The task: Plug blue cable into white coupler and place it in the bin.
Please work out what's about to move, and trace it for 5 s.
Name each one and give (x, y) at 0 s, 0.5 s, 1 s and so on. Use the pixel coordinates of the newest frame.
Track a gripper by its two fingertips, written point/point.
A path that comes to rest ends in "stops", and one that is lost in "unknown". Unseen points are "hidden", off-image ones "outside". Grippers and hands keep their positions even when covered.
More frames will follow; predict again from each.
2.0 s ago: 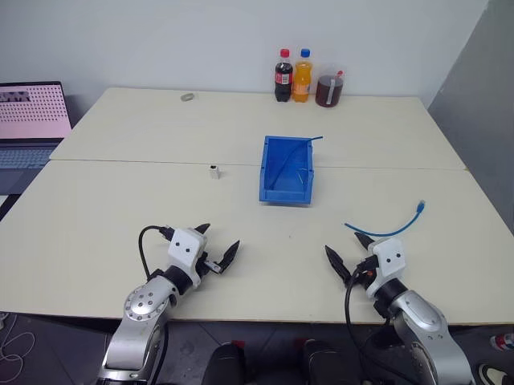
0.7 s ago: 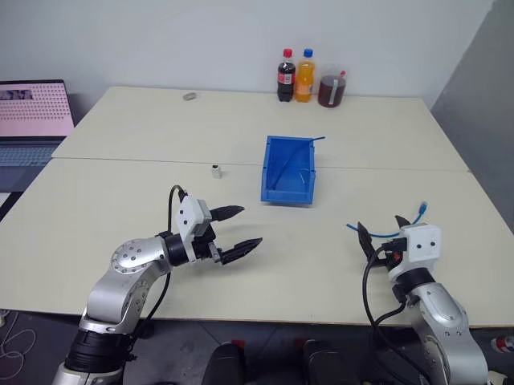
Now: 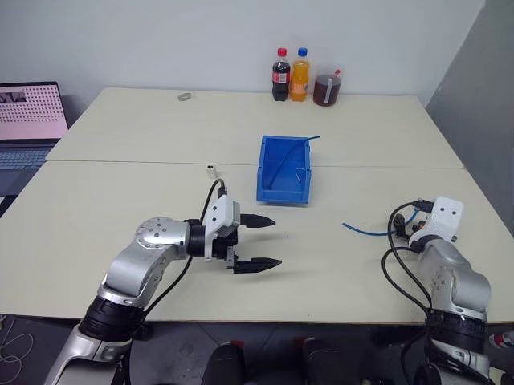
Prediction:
blue network cable with plug: (388, 233) (395, 231) (420, 221) (333, 237) (301, 248) (302, 246) (305, 245) (307, 245) (306, 249) (318, 237) (329, 225)
left gripper: (276, 223)/(282, 261) (278, 223)/(284, 261) (260, 224)/(270, 259) (210, 245)/(224, 273) (206, 248)/(219, 276) (220, 242)/(233, 271) (241, 232)/(254, 261) (253, 245)/(257, 261) (254, 251)/(255, 257) (262, 242)/(263, 248) (270, 233)/(271, 239)
right gripper: (398, 215)/(434, 221) (413, 216)/(426, 218) (416, 193)/(421, 189) (290, 228)/(290, 225) (261, 247)/(261, 244) (271, 260)/(273, 238) (289, 282)/(298, 249) (288, 272)/(302, 241) (291, 270)/(304, 240) (292, 274)/(305, 242) (294, 278)/(305, 243)

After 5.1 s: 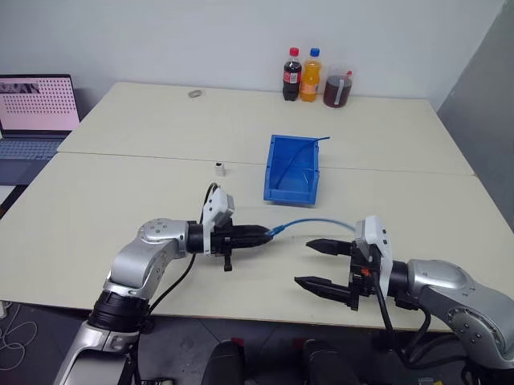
blue network cable with plug: (332, 222) (349, 215) (355, 209) (355, 210) (356, 208) (355, 208) (356, 206) (355, 205) (352, 206) (352, 208) (357, 212)
left gripper: (271, 231)/(273, 237) (281, 230)/(282, 236) (282, 227)/(282, 233) (282, 229)/(282, 235) (273, 233)/(275, 244) (230, 229)/(242, 257) (200, 187)/(231, 200) (202, 174)/(236, 180) (208, 170)/(236, 174) (212, 170)/(230, 172) (214, 174)/(224, 176)
right gripper: (294, 278)/(305, 244) (286, 257)/(299, 232) (281, 231)/(291, 213) (280, 227)/(283, 220) (281, 231)/(283, 225) (280, 231)/(283, 225) (282, 226)/(285, 220) (281, 223)/(284, 218) (280, 225)/(283, 219) (279, 227)/(282, 221) (282, 230)/(285, 225)

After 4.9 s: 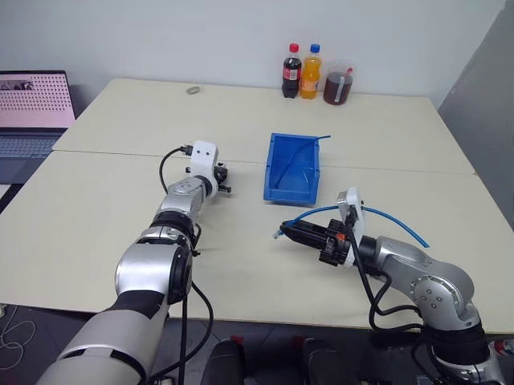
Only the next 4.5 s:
blue network cable with plug: (353, 209) (368, 219) (366, 221) (344, 217) (317, 215) (311, 214) (305, 213) (316, 191) (336, 155) (352, 128)
white coupler: (220, 168) (226, 210) (247, 250) (257, 248) (258, 249) (256, 249) (257, 251) (266, 229) (280, 191) (295, 174)
left gripper: (216, 170)/(226, 172) (223, 208)/(231, 215) (248, 245)/(252, 259) (258, 242)/(260, 257) (258, 242)/(261, 257) (257, 243)/(261, 257) (258, 245)/(262, 259) (254, 226)/(263, 243) (248, 194)/(264, 216) (243, 167)/(266, 193)
right gripper: (279, 228)/(283, 222) (289, 239)/(292, 233) (287, 244)/(290, 237) (273, 244)/(274, 236) (258, 244)/(259, 236) (255, 247)/(257, 240) (255, 249)/(257, 242) (266, 225)/(267, 219) (283, 183)/(285, 178) (301, 153)/(312, 142)

